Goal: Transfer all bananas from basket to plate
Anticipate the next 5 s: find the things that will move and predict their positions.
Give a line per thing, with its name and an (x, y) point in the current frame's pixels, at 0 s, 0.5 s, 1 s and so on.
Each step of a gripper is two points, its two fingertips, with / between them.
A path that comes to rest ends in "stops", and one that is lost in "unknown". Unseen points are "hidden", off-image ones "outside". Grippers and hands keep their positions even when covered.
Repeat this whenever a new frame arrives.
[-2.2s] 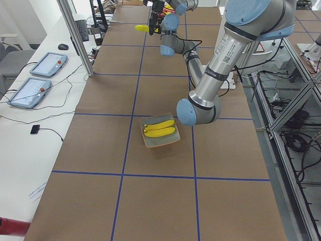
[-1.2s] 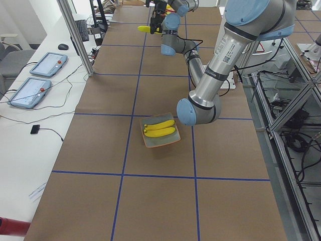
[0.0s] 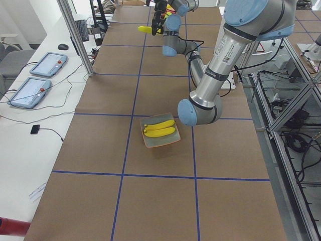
greenish-yellow banana: (150, 30) (150, 42) (151, 71) (152, 103) (153, 116) (154, 121) stops
robot's left gripper: (165, 36)/(165, 30) (165, 45)/(165, 39) (165, 74)/(164, 69) (166, 103)/(164, 98) (166, 115)/(164, 111) (164, 119)/(162, 110) (160, 106)/(157, 92) (159, 103)/(157, 89) stops
robot's right gripper: (155, 30)/(155, 32) (152, 25)/(152, 28) (147, 26)/(148, 26) (147, 18)/(147, 16) (152, 10)/(150, 7) (155, 5)/(152, 1) (161, 5)/(157, 1) (157, 3)/outside (156, 1)/outside (157, 2)/outside (157, 5)/(156, 1)

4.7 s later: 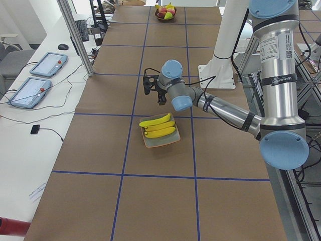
curved yellow banana: (165, 8) (165, 8) (165, 8) (165, 8) (165, 8) (165, 8) (165, 7) (163, 4) (160, 1) hidden hidden
robot's right gripper: (157, 3)/outside (156, 6)/(156, 1) (156, 8)/(155, 2) (157, 9)/(156, 4) (158, 9)/(158, 4) (158, 9)/(157, 6) (156, 9)/(156, 6) (156, 8)/(156, 5) (155, 1)/outside outside outside

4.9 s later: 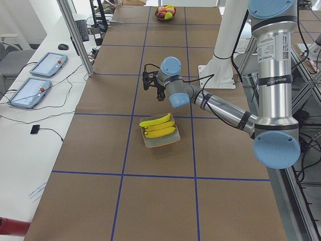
curved yellow banana: hidden hidden (138, 26) (142, 40) (154, 42) (165, 44) (166, 43) (166, 43) (166, 48) (162, 66) (161, 83)
robot's left gripper: (158, 98)/(157, 83) (158, 96)/(157, 81) (155, 90)/(155, 76) (154, 78)/(154, 63) (153, 62)/(155, 47) (159, 55)/(162, 41) (164, 53)/(167, 39) (165, 49)/(166, 43) (165, 49)/(166, 43) (165, 64)/(166, 58) (164, 90)/(166, 85)
robot's right gripper: outside (131, 4)/(132, 2) (127, 19)/(129, 19) (132, 31)/(135, 32) (143, 37)/(145, 38) (150, 38)/(152, 39) (152, 37)/(153, 38) (152, 36)/(154, 38) (153, 30)/(155, 34) (148, 27)/(151, 30) (143, 23)/(145, 23)

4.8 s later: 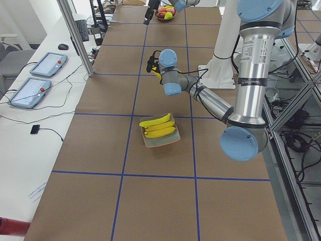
curved yellow banana: (160, 76) (161, 94) (162, 111) (162, 128) (163, 132) stops
robot's left gripper: (164, 79)/(166, 74) (165, 104)/(168, 99) (162, 121)/(166, 116) (160, 128)/(164, 124) (156, 128)/(165, 120) (146, 126)/(156, 115) (137, 140)/(146, 127) (140, 170)/(149, 154) (150, 180)/(152, 161) (153, 173)/(154, 154) (154, 170)/(155, 151)
robot's right gripper: (145, 25)/(147, 25) (143, 19)/(144, 17) (144, 9)/(143, 6) (145, 6)/(143, 3) (145, 6)/(143, 3) (145, 5)/(143, 2) (147, 5)/(145, 1) (152, 4)/(150, 0) (155, 5)/(154, 0) (158, 5)/outside (158, 5)/(157, 0)

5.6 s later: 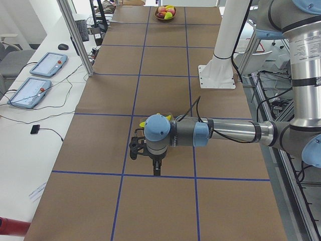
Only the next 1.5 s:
robot's left gripper: (157, 171)/(158, 152) (162, 176)/(162, 157) (163, 179)/(162, 160) (161, 175)/(161, 156)

